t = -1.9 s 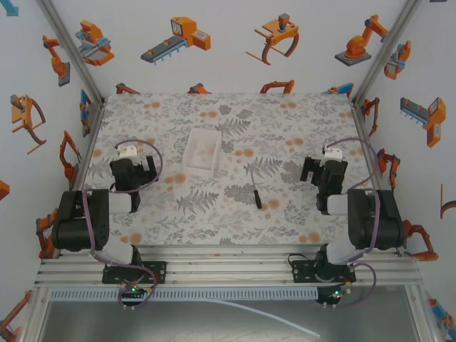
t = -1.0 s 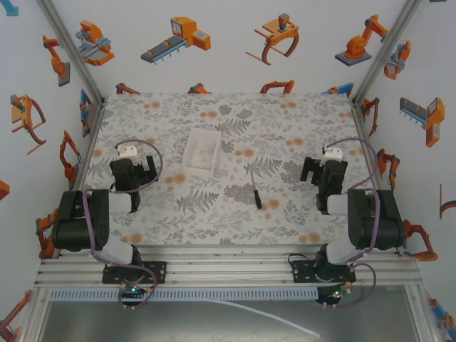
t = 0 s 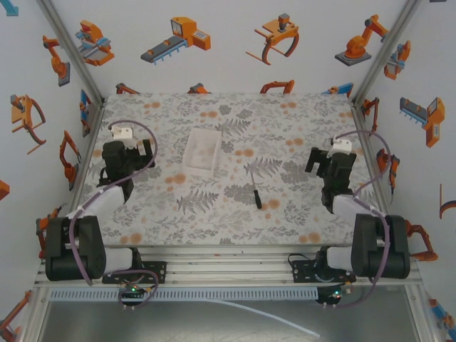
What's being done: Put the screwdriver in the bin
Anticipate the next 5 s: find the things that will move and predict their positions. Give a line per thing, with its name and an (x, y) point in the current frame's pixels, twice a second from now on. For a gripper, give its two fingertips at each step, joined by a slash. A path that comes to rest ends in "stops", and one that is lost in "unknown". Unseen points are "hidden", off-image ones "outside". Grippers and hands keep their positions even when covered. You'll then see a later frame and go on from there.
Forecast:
black-handled screwdriver: (256, 192) (256, 192) (256, 192) (256, 192) (256, 192) (256, 192) (256, 192) (256, 192) (256, 182) hidden hidden
left gripper: (114, 147)/(147, 141) (98, 151)/(140, 149) (100, 165)/(143, 166) (104, 168)/(147, 170) (106, 168)/(150, 170) (107, 167)/(150, 169) (107, 167)/(150, 168) (107, 166)/(150, 168) (111, 163)/(154, 165) stops
right gripper: (309, 170)/(341, 176) (302, 140)/(333, 161) (265, 192)/(302, 192) (258, 202)/(281, 198) (253, 201)/(269, 198) (254, 201)/(263, 199) (254, 200)/(263, 198) (255, 200)/(263, 198) (257, 192)/(265, 190) (240, 182)/(247, 181) (217, 174)/(225, 172)

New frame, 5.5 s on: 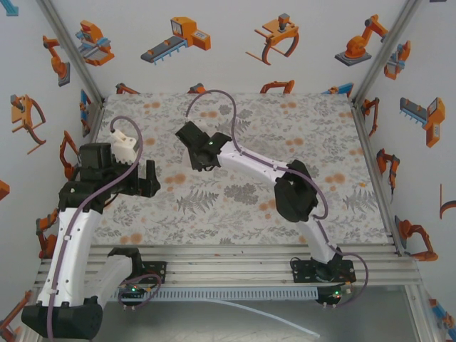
right gripper: (195, 165)/(203, 163) (196, 163)/(204, 162) (197, 162)/(205, 160) (198, 161)/(206, 160) (199, 162)/(206, 160) (198, 163)/(209, 161) (193, 162)/(211, 159) (214, 171)/(239, 164) (240, 182)/(274, 171) (280, 193)/(320, 189) (301, 192)/(340, 197)

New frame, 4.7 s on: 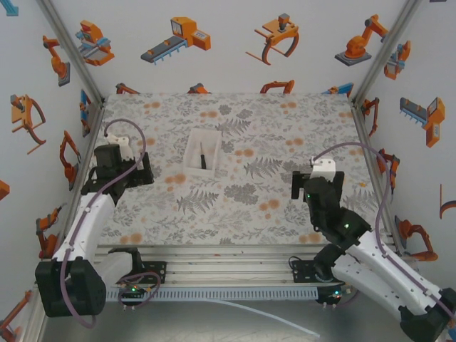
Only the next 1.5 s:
left gripper: (107, 159)/(145, 154) (112, 165)/(145, 159) (115, 164)/(146, 158) (117, 163)/(147, 156)
right gripper: (295, 197)/(336, 197) (304, 190)/(342, 197) (305, 183)/(339, 189) (304, 176)/(335, 182)

